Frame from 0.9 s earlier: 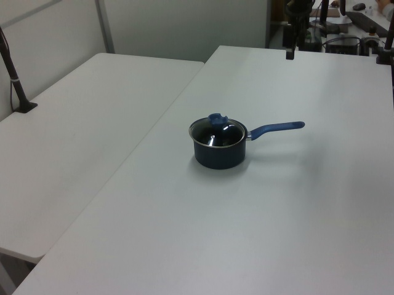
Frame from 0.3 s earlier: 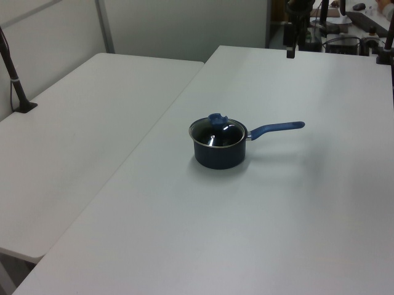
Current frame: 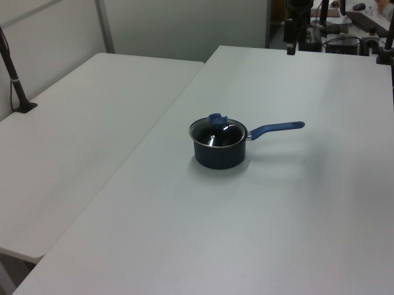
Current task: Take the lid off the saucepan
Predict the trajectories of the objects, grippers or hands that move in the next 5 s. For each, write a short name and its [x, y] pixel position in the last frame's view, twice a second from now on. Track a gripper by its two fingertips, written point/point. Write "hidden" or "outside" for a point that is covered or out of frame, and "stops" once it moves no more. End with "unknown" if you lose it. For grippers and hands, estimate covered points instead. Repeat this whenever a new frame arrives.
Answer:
glass lid with blue knob: [218, 132] [218, 132] [218, 132] [218, 132] [218, 132] [217, 132] [216, 132] [221, 128] [238, 108] [250, 92] [257, 101]
gripper: [302, 42]/[292, 54] [294, 49]/[284, 61] [259, 66]/[245, 77] [235, 89]/[222, 102] [228, 104]/[216, 118] [225, 114]/[213, 128] [220, 118]/[211, 128] [224, 116]/[216, 125] [239, 94]/[233, 103] [253, 78]/[246, 87] [261, 88]/[254, 97]

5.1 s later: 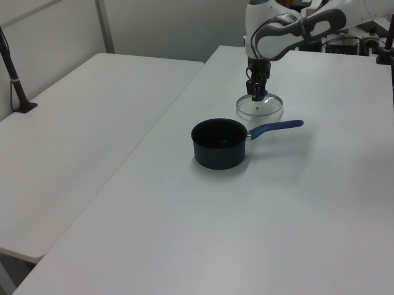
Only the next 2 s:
gripper: [263, 92]/[256, 100] [263, 96]/[256, 105] [264, 91]/[253, 104] [271, 67]/[260, 78] [291, 46]/[281, 57]

